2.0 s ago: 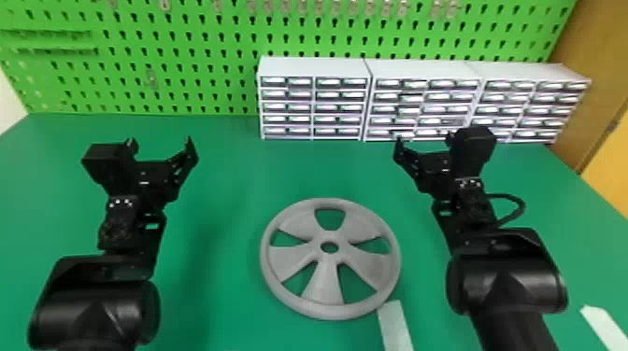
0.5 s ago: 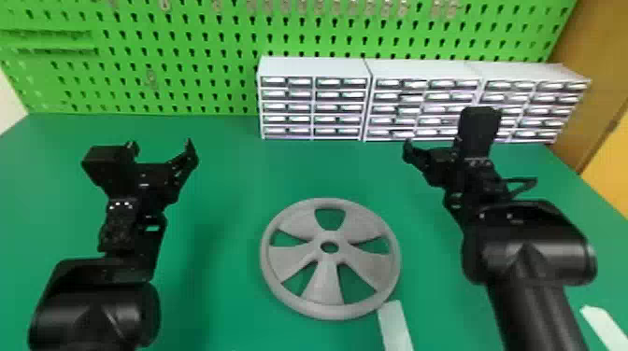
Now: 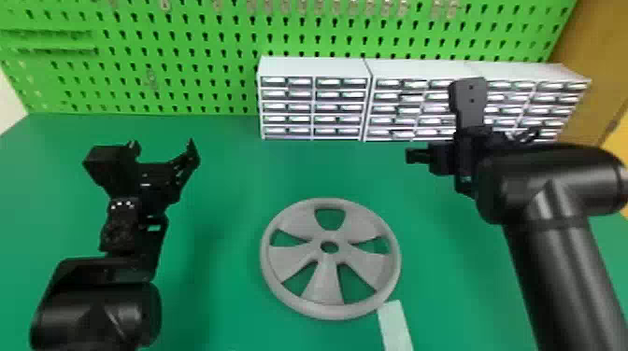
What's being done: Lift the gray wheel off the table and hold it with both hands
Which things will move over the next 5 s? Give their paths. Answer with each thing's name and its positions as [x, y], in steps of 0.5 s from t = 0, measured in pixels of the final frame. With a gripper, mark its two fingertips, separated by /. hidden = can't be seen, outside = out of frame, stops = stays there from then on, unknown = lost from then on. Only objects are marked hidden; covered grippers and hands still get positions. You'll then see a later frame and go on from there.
robot's right gripper: [412, 149]/[455, 143] [403, 170]/[445, 164] [391, 175]/[433, 167] [379, 198]/[419, 188] [374, 225]/[414, 217] [370, 232]/[409, 225] [369, 231]/[408, 224] [368, 233]/[407, 226] [370, 239]/[409, 235] [370, 239]/[406, 234] [379, 242]/[400, 239]

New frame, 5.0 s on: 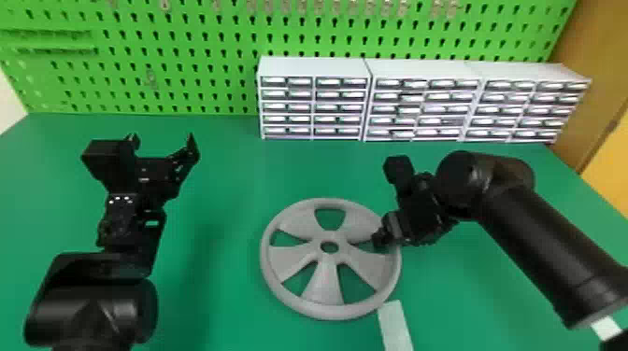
gray five-spoke wheel: [331, 258] [333, 258] [333, 257] [325, 243] [314, 217] [304, 184] [299, 162] [305, 146] [311, 130] [311, 129] [307, 127]
robot's left gripper: [142, 132]/[192, 132] [143, 132]/[192, 132] [142, 132]/[192, 132] [142, 133]/[192, 133] [142, 135]/[192, 134] [140, 134]/[190, 134] [139, 133]/[189, 132] [140, 134]/[190, 133] [145, 134]/[195, 133] [154, 137]/[203, 135] [157, 139]/[206, 135]
robot's right gripper: [379, 242]/[400, 239] [387, 241]/[393, 241] [387, 241]/[392, 241] [383, 232]/[387, 231] [369, 205]/[373, 204] [362, 174]/[366, 174] [357, 153]/[362, 153] [364, 133]/[369, 133] [378, 124]/[384, 125] stops

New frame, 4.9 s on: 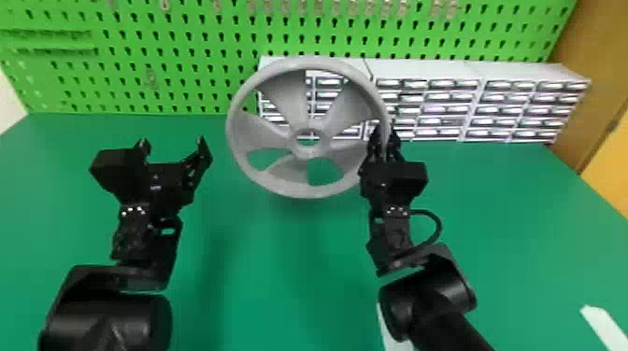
gray five-spoke wheel: [308, 127] [300, 125] [288, 123] [280, 122] stops
robot's left gripper: [153, 137]/[203, 135] [172, 155]/[220, 148] [178, 173]/[222, 165] [184, 160]/[227, 152] [182, 159]/[224, 149] [193, 155]/[222, 148] [205, 150]/[216, 147] [204, 152]/[214, 149] [198, 148]/[208, 145] [192, 146]/[203, 142] [193, 143]/[204, 140]
robot's right gripper: [380, 121]/[386, 121] [375, 120]/[381, 120] [365, 116]/[371, 117] [358, 115]/[364, 115] [357, 115]/[364, 115] [356, 114]/[362, 114] [357, 113]/[364, 113] [357, 113]/[364, 113] [358, 117]/[365, 117] [360, 122]/[366, 123] [359, 126]/[366, 127]

